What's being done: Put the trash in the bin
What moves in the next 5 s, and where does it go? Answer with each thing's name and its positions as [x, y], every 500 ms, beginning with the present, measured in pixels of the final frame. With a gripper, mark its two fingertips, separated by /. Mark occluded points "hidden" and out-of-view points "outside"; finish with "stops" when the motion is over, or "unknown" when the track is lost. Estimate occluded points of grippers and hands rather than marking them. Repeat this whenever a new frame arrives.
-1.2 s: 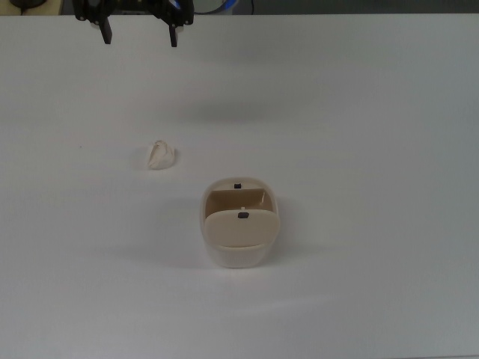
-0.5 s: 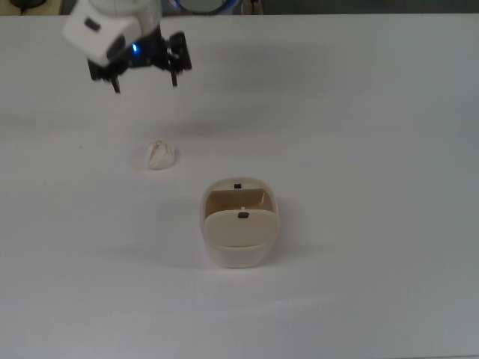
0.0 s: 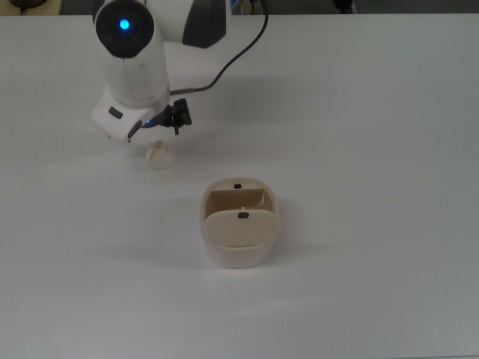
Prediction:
crumpled white paper ball: [161, 155] [160, 155] [155, 156] [152, 156] [153, 157] [149, 161] [197, 181] [239, 202] [241, 212] hidden hidden
gripper: [131, 138]/[175, 132] [136, 153]/[172, 148] [141, 169]/[166, 165] [131, 157]/[166, 152] [132, 156]/[168, 149] [137, 159]/[155, 156] [180, 171]/[201, 167] [220, 197]/[257, 189] [200, 155]/[253, 149] [168, 80]/[222, 78] [139, 43]/[197, 46]

